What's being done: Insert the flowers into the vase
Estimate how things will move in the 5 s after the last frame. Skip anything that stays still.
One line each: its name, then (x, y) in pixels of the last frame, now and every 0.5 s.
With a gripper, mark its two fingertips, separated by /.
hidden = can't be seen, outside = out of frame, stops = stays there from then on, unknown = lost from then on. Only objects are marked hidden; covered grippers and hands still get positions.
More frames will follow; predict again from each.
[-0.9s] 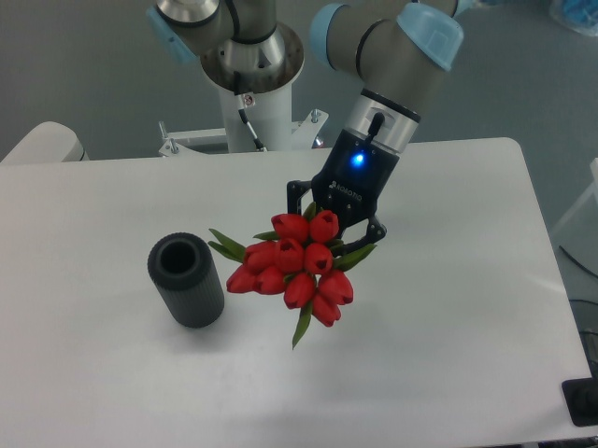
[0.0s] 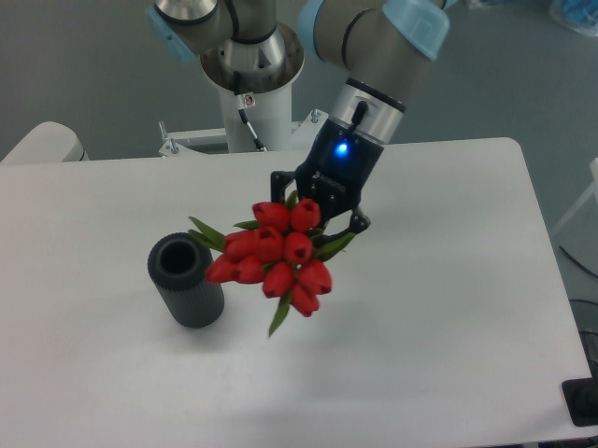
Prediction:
red tulip bouquet: (274, 258) (230, 235) (186, 212) (150, 196) (114, 181) (103, 185) (101, 196) (108, 218) (116, 234) (124, 243) (133, 246)
gripper: (295, 265)/(281, 257) (237, 273)/(224, 263) (204, 245)/(192, 233) (154, 217)/(143, 204) (129, 218)/(119, 205) (120, 221)/(112, 208) (118, 230)/(110, 218) (127, 249)/(120, 238) (132, 255)/(125, 244) (137, 264)/(130, 252) (146, 269)/(139, 256)

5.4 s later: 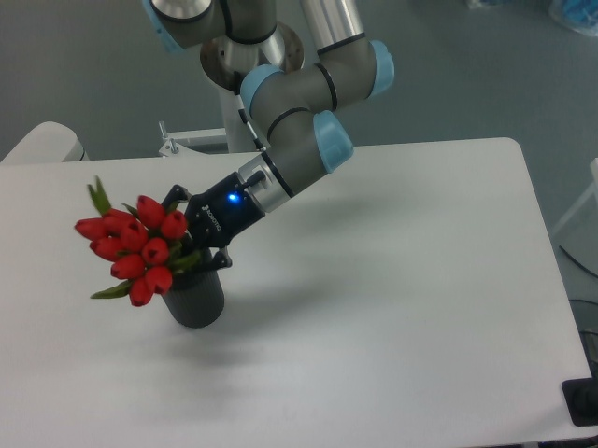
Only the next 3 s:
red tulip bouquet: (140, 249) (149, 254) stops
gripper: (159, 275)/(143, 249) (182, 282)/(151, 233) (226, 264)/(191, 221) (323, 253)/(275, 218) (422, 248)/(368, 225) (499, 238)/(444, 219) (549, 232)/(500, 204)

